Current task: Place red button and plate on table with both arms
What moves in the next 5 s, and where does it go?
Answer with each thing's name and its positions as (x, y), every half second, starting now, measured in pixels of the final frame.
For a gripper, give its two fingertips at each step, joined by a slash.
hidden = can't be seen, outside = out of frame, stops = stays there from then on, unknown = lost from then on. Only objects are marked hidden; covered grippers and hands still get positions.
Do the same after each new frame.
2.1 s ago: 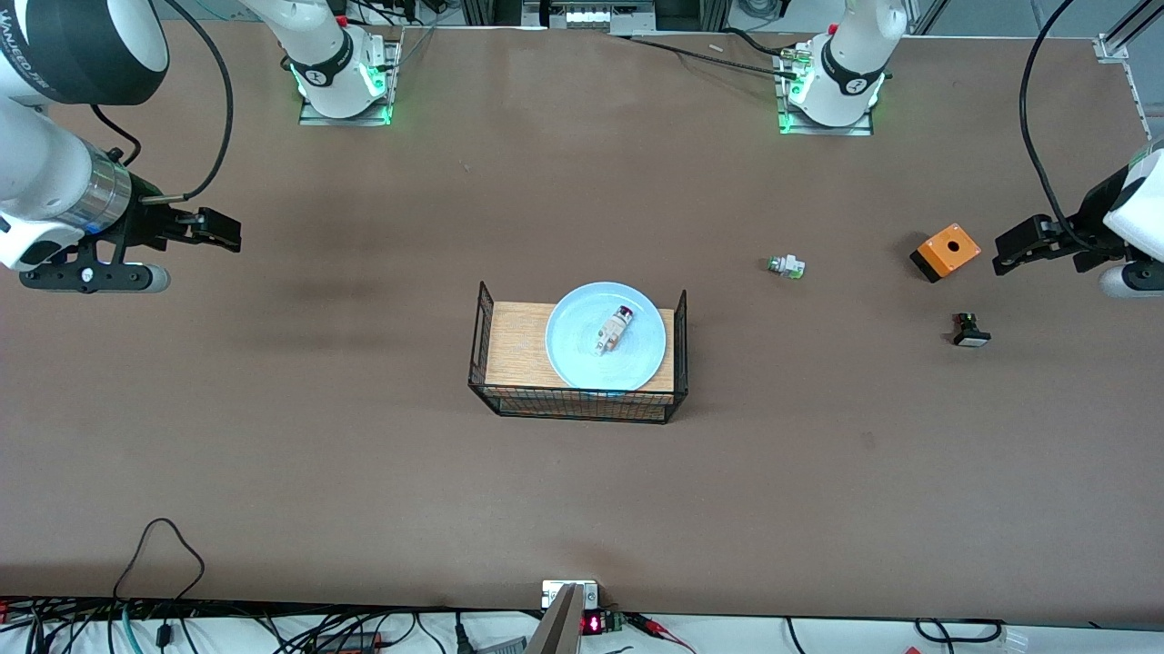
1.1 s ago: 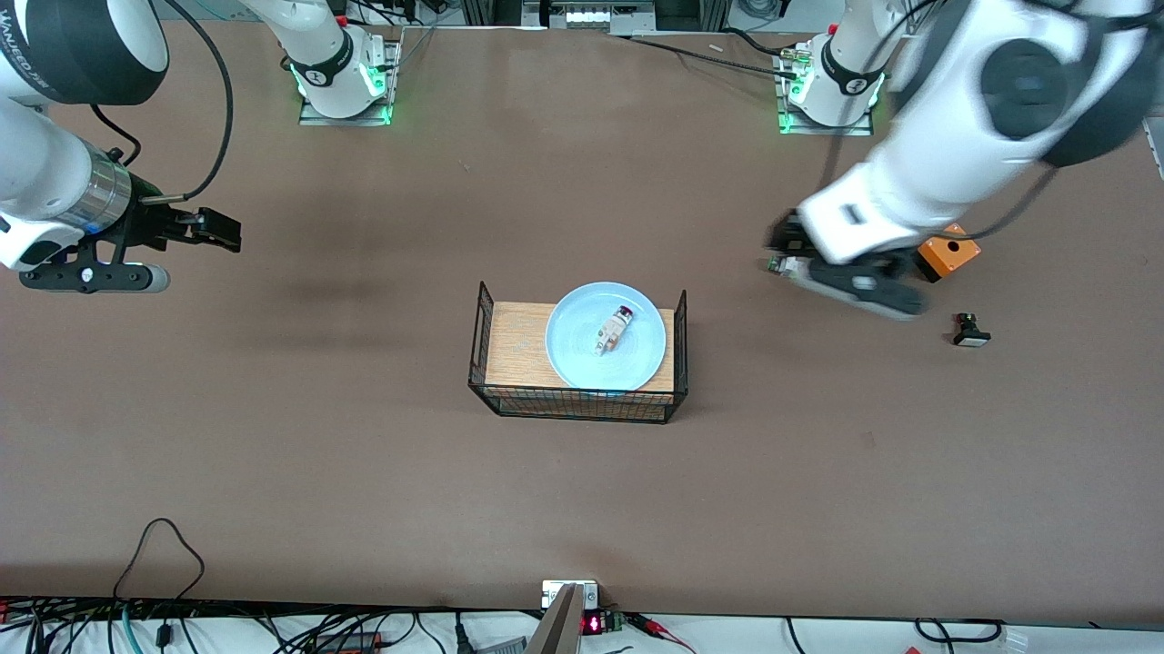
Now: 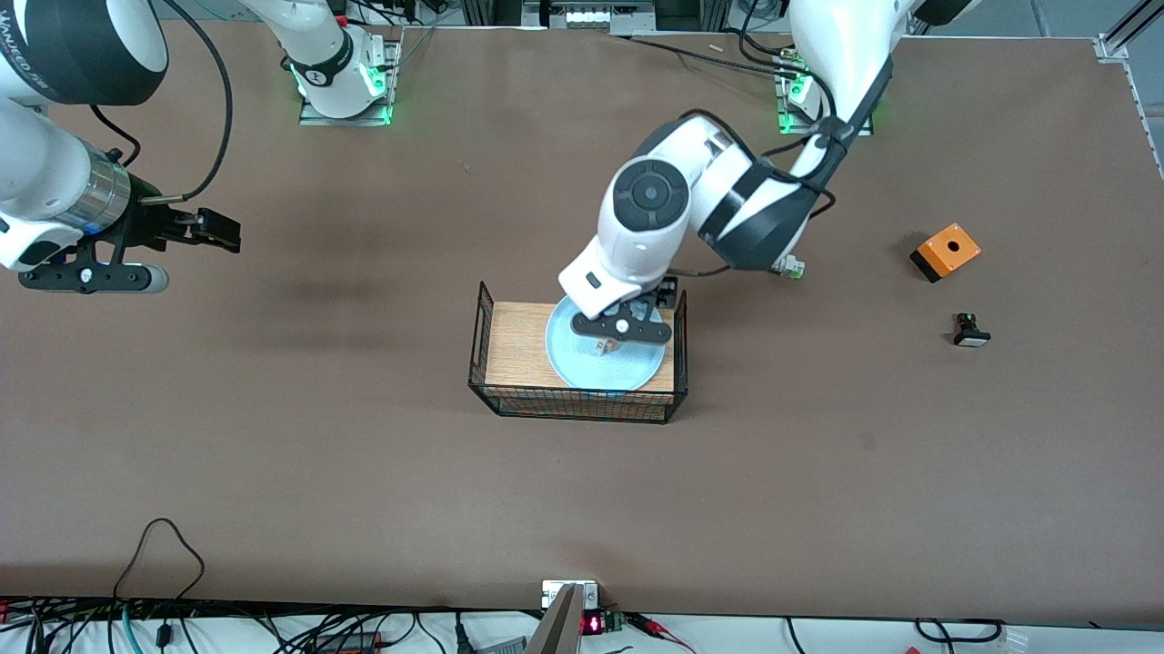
red button with white body: (615, 329) (615, 329) (615, 329) (615, 329) hidden hidden hidden (904, 331) (948, 339) (920, 338) (887, 339)
robot's left gripper: (588, 299)/(645, 306) (584, 304)/(637, 317) (576, 306)/(627, 329) (587, 314)/(623, 335) (593, 324)/(610, 334) (623, 322)/(643, 332) (747, 324)/(771, 330) (882, 330)/(907, 330) (936, 337)/(960, 336) (907, 333)/(926, 334) (877, 337)/(894, 339)
robot's right gripper: (166, 245)/(233, 246) (167, 246)/(234, 247) (167, 246)/(234, 248) (164, 246)/(232, 248) (164, 246)/(231, 248) (169, 248)/(235, 250) (193, 276)/(251, 278) (236, 272)/(296, 272) (342, 239)/(401, 255) (421, 236)/(477, 258) (472, 248)/(527, 268)

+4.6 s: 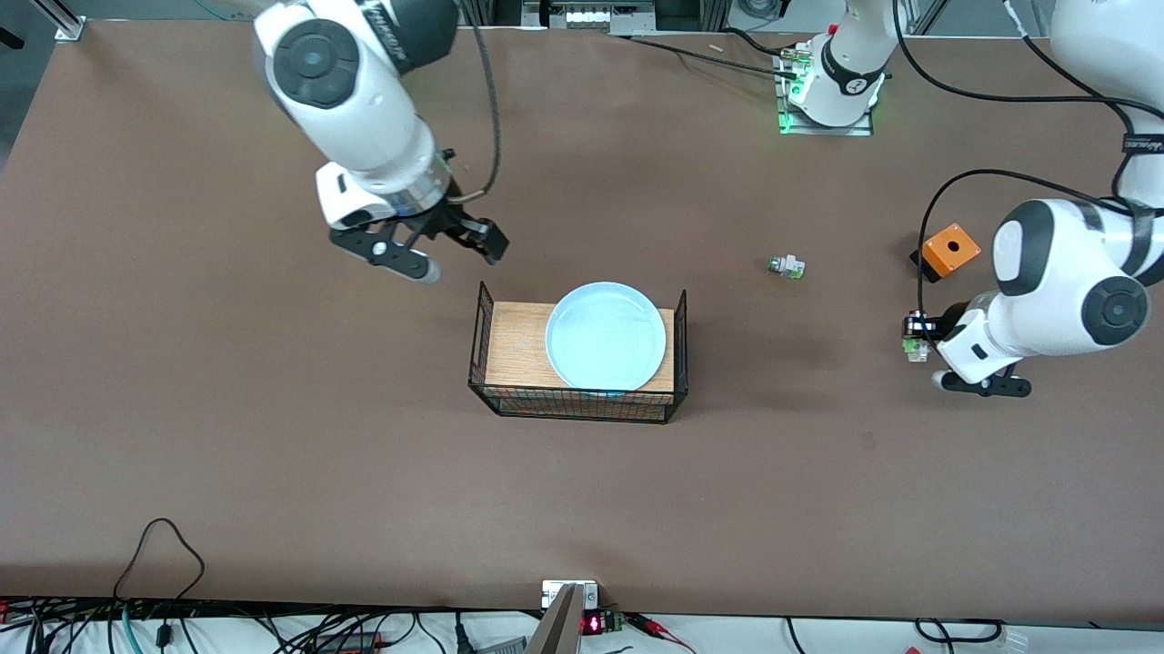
light blue plate: (606, 338) (606, 338) (606, 338) (606, 338) (606, 338) (606, 337) (606, 333) (605, 314) (597, 277) (582, 235) (511, 212)
red button with white body: (915, 338) (883, 338) (869, 332) stops
robot's left gripper: (905, 334)/(924, 335) (870, 336)/(887, 338) (856, 330)/(887, 334) (887, 332)/(939, 337) (960, 333)/(1023, 338) (983, 316)/(1051, 312) (983, 316)/(1051, 311) (1000, 317)/(1071, 313) (998, 298)/(1072, 294) stops
robot's right gripper: (435, 235)/(491, 258) (478, 250)/(533, 270) (507, 260)/(559, 280) (532, 292)/(582, 310) (527, 308)/(575, 325) (537, 314)/(568, 326) (556, 316)/(558, 317) (556, 294)/(558, 294) (553, 258)/(554, 259) (532, 204)/(534, 205) (477, 175)/(479, 176)

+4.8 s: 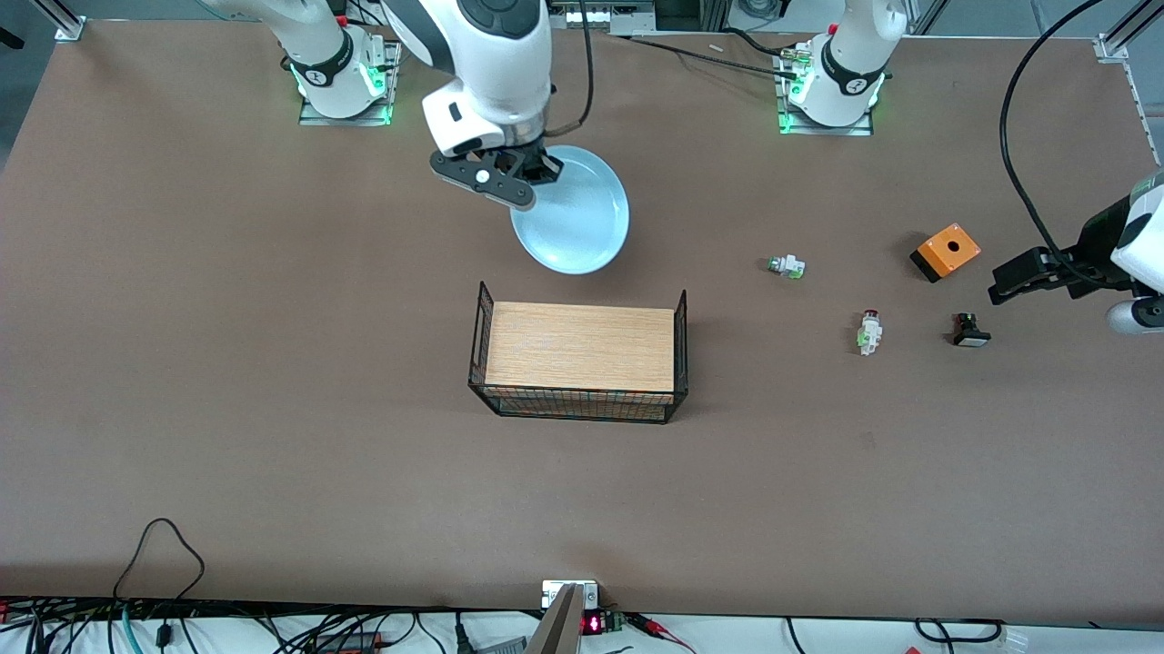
light blue plate: (569, 211) (452, 212) (391, 254) (334, 298) (277, 343) (281, 357) (295, 367) (304, 372) stops
robot's left gripper: (994, 298)/(1067, 293) (999, 293)/(1073, 291) (997, 289)/(1070, 287) (992, 270)/(1064, 268) stops
robot's right gripper: (515, 183)/(518, 184) (395, 194)/(397, 194) (239, 251)/(241, 251) (209, 317)/(211, 317) (216, 364)/(218, 363) (244, 386)/(246, 385) (262, 392)/(263, 392) (261, 395)/(268, 390) (256, 414)/(285, 394) (230, 421)/(265, 397) (219, 374)/(273, 360)

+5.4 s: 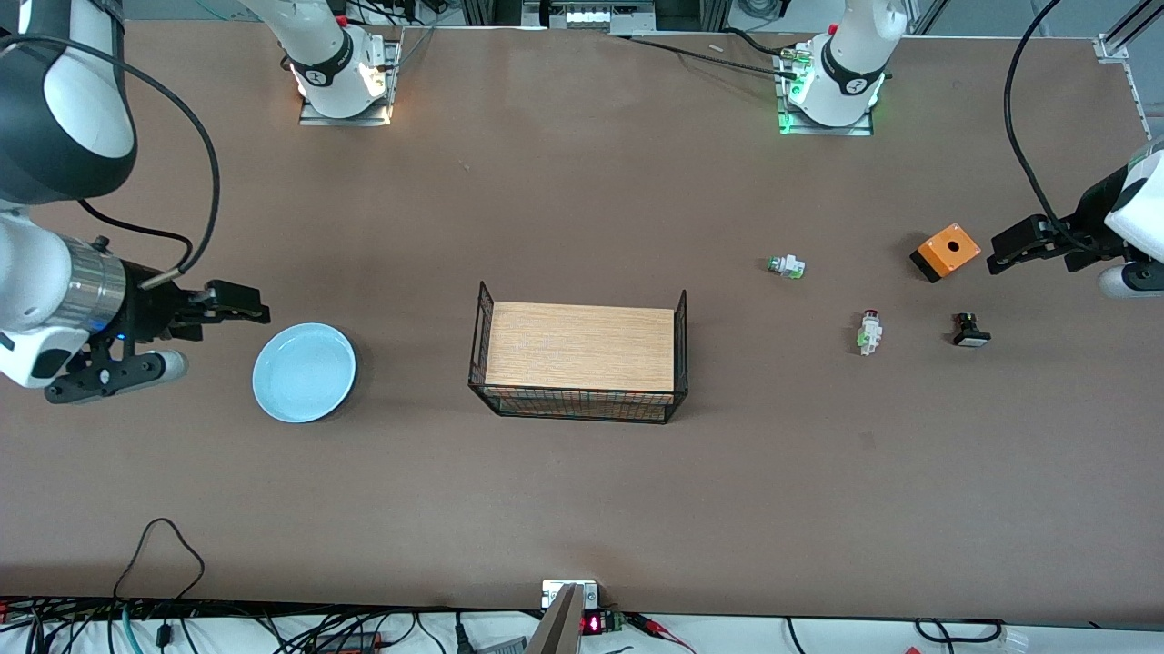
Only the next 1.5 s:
robot's right gripper: (202, 333)/(265, 317) (199, 313)/(266, 296) (230, 269)/(297, 250) (187, 230)/(257, 216)

